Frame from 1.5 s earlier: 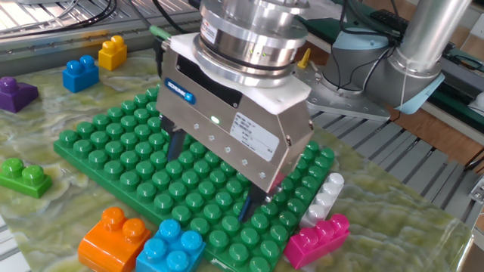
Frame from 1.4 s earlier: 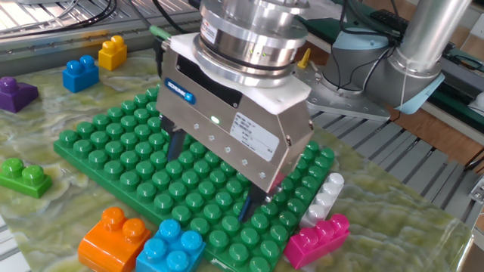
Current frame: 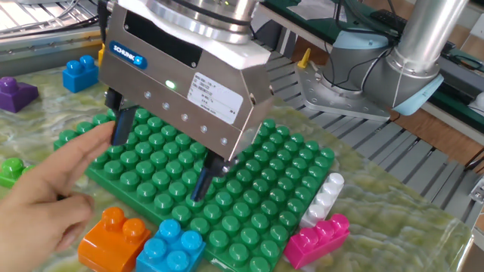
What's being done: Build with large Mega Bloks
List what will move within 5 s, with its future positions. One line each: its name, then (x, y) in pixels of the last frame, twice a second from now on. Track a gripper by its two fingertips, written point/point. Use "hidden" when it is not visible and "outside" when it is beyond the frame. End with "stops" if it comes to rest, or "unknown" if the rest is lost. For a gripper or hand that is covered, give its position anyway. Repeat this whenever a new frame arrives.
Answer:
gripper: (177, 186)/(127, 153) (177, 183)/(126, 151) (206, 161)/(175, 142) (238, 156)/(208, 138) (267, 171)/(242, 154) (280, 172)/(267, 162) (293, 177)/(289, 173) (313, 186)/(309, 182) (316, 187)/(312, 183) (329, 202)/(315, 191) (353, 228)/(327, 206)

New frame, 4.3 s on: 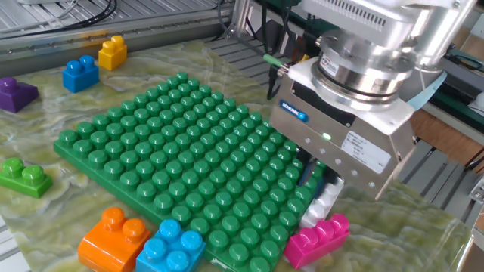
gripper: (314, 192)/(301, 182) (343, 213)/(330, 202) (348, 230)/(323, 208) (331, 230)/(308, 207) (330, 238)/(308, 214) (330, 242)/(308, 219) (326, 247)/(305, 224) (327, 250)/(306, 227) (331, 253)/(310, 230) (325, 247)/(315, 236) (326, 242)/(323, 238)

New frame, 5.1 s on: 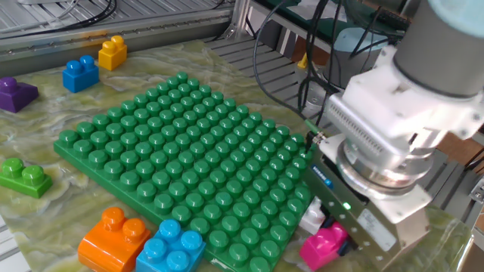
pink three-stud block: (327, 243) (324, 218) (321, 188) (305, 178) (276, 190) (263, 193) (265, 195) (266, 196) (267, 197) stops
gripper: (332, 240)/(329, 236) (347, 222)/(343, 219) (333, 182)/(328, 179) (306, 172)/(301, 170) (282, 186)/(278, 183) (264, 190)/(259, 188) (267, 194)/(263, 192) (271, 197)/(267, 195) (269, 198)/(265, 195) (273, 195)/(269, 192) (273, 195)/(269, 193)

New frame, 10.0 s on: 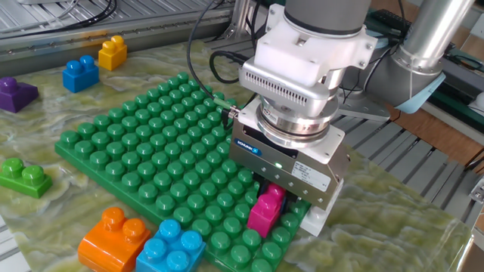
gripper: (272, 205)/(268, 203) (272, 206)/(268, 203) (274, 206)/(270, 203) (282, 206)/(260, 194) (285, 204)/(258, 191) (294, 201)/(266, 189) (304, 191)/(276, 178) (289, 179)/(276, 172) (284, 179)/(279, 176) (287, 187)/(273, 180) (288, 190)/(274, 183)

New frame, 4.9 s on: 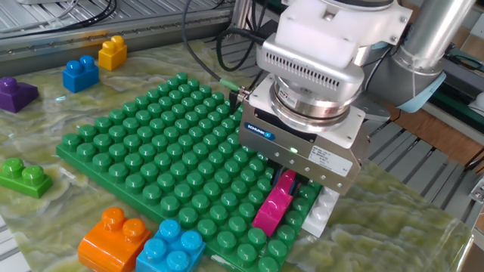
gripper: (288, 189)/(274, 182) (288, 191)/(274, 184) (297, 194)/(269, 180) (284, 189)/(270, 181) (288, 192)/(274, 184) (285, 195)/(271, 187) (297, 198)/(269, 183) (287, 195)/(274, 187) (287, 195)/(274, 187) (285, 196)/(272, 188) (279, 193)/(275, 190)

